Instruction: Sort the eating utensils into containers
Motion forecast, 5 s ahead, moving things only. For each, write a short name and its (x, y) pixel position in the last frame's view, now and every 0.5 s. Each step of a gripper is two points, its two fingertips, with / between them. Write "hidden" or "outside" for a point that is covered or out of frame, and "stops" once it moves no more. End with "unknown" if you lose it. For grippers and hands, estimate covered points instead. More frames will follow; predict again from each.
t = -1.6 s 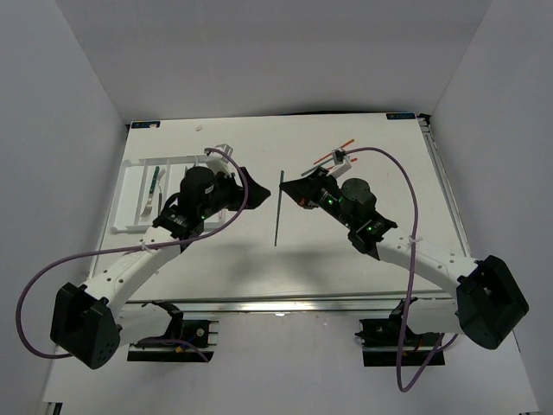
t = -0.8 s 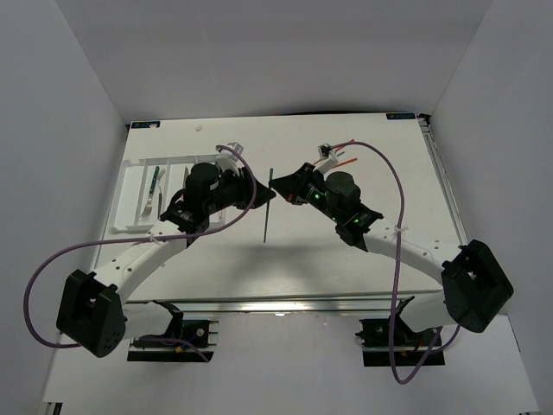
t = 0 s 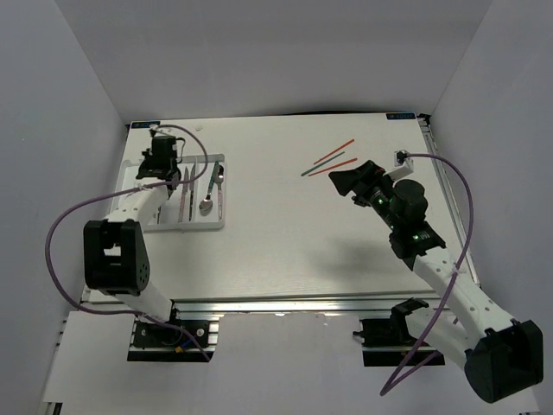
orange chopstick: (333, 167) (333, 167) (333, 167) (333, 167) (333, 167) (333, 167) (333, 171) (341, 187) (331, 224) (310, 218) (298, 217)
robot's left gripper: (150, 176)/(151, 176) (119, 176)/(119, 176) (121, 177)/(132, 179) (111, 156)/(139, 147) (138, 184)/(166, 170) (153, 202)/(182, 192) (156, 205)/(184, 196) (157, 207)/(185, 197) (221, 213)/(243, 208) (288, 224)/(305, 224) (302, 211)/(302, 211)
robot's right gripper: (331, 173)/(348, 180) (326, 197)/(344, 201) (324, 195)/(343, 199) (335, 169)/(359, 180) (347, 142)/(366, 155) (349, 156)/(370, 164) (352, 165)/(358, 168) (353, 174)/(353, 174) (334, 204)/(334, 204) (305, 186)/(305, 186) (295, 192)/(295, 192)

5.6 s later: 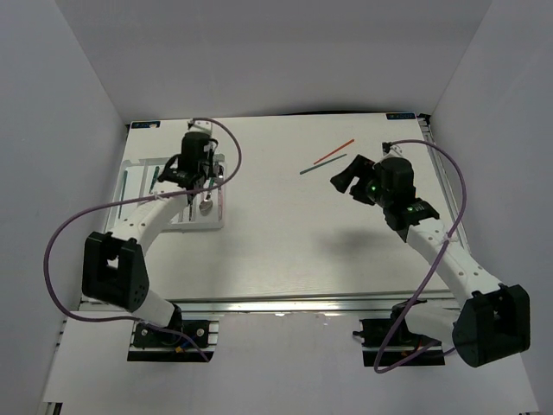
green chopstick: (323, 164) (323, 164) (323, 164) (323, 164) (323, 164) (323, 164) (323, 164) (324, 170) (325, 196) hidden (145, 175)
robot's left gripper: (202, 165)/(202, 165) (134, 168)/(134, 168) (124, 178)/(126, 179) (115, 178)/(138, 182) (132, 161)/(158, 147) (279, 138)/(302, 147) (297, 166)/(314, 178) (310, 172)/(313, 174) (316, 198)/(316, 198) (257, 151)/(257, 151) (154, 188)/(154, 188)
robot's right gripper: (332, 179)/(351, 187) (331, 201)/(350, 205) (330, 204)/(349, 207) (332, 201)/(353, 205) (335, 165)/(359, 176) (356, 205)/(380, 219) (358, 218)/(384, 229) (352, 223)/(376, 233) (353, 211)/(378, 221) (352, 207)/(377, 217) (346, 213)/(370, 221)

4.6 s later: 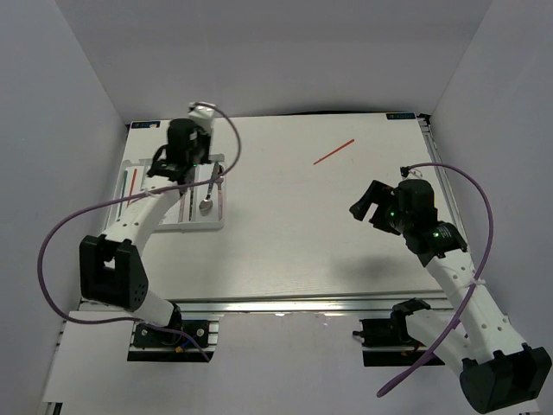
green chopstick: hidden (145, 175) (134, 189) hidden (131, 201) hidden (131, 201) stops
orange chopstick: (334, 151) (334, 151) (334, 151) (334, 151) (334, 151) (334, 151) (334, 151) (334, 151) (336, 155) (343, 166) (317, 201)
robot's left gripper: (207, 146)/(207, 146) (143, 190)/(143, 190) (135, 207)/(135, 207) (133, 204)/(133, 204) (90, 160)/(121, 146) (134, 204)/(155, 186) (162, 207)/(184, 196) (170, 205)/(191, 196) (172, 206)/(193, 197) (172, 206)/(193, 197) (188, 211)/(207, 202)
robot's right gripper: (352, 208)/(376, 217) (344, 214)/(367, 221) (341, 217)/(363, 223) (339, 220)/(362, 225) (337, 219)/(361, 226) (316, 139)/(339, 149) (338, 140)/(359, 147) (338, 139)/(357, 145) (350, 144)/(360, 147) (351, 151)/(351, 151) (318, 186)/(318, 186)

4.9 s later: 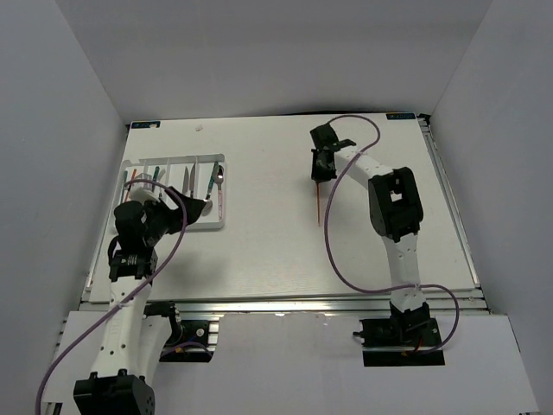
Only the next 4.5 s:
orange chopstick: (318, 201) (307, 205) (286, 207) (248, 193) (122, 180) (116, 174) hidden hidden (123, 194) (123, 194)
robot's left gripper: (185, 210)/(204, 201) (251, 217)/(269, 215) (289, 203)/(298, 203) (250, 187)/(250, 187) (112, 186)/(112, 186) (111, 177)/(111, 177) (119, 185)/(126, 186) (119, 184)/(133, 185) (103, 158)/(134, 146) (105, 220)/(138, 204)
robot's right gripper: (320, 180)/(320, 180) (310, 176)/(310, 176) (281, 176)/(281, 176) (294, 173)/(318, 177) (319, 218)/(342, 220) (323, 222)/(345, 221) (321, 223)/(344, 222) (320, 220)/(342, 219) (341, 193)/(370, 191) (368, 203)/(401, 202)

